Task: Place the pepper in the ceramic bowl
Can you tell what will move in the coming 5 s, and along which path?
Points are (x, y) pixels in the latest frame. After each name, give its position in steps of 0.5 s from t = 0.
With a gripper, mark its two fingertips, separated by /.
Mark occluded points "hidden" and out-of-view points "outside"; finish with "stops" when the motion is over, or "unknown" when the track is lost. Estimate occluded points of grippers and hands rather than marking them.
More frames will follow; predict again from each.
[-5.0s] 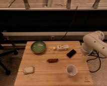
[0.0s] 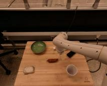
robot's right gripper: (62, 60)/(57, 51) (61, 61)/(54, 52) (59, 62)/(52, 53) (58, 62)/(51, 54) (58, 63)/(51, 55) (57, 63)/(50, 55) (57, 63)/(50, 56) (57, 63)/(50, 56) (59, 65)/(51, 58) (57, 66)/(51, 59) (54, 64)/(52, 61)

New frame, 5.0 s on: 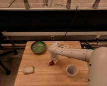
dark red pepper: (54, 62) (53, 61) (52, 59) (51, 58) (50, 56) (49, 55) (48, 53) (47, 52) (46, 51) (45, 49) (44, 48)
robot's right gripper: (54, 64)/(52, 61) (53, 61)/(53, 61) (53, 59)/(53, 58) (53, 57)/(53, 56) (52, 55)/(52, 55) (52, 54)/(51, 53) (50, 52)/(50, 52) (49, 51)/(48, 51) (46, 50)/(46, 50) (45, 49)/(45, 49) (45, 48)/(44, 48)

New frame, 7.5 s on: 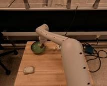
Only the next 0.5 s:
robot's right gripper: (45, 47)/(42, 45) (46, 48)/(38, 45)

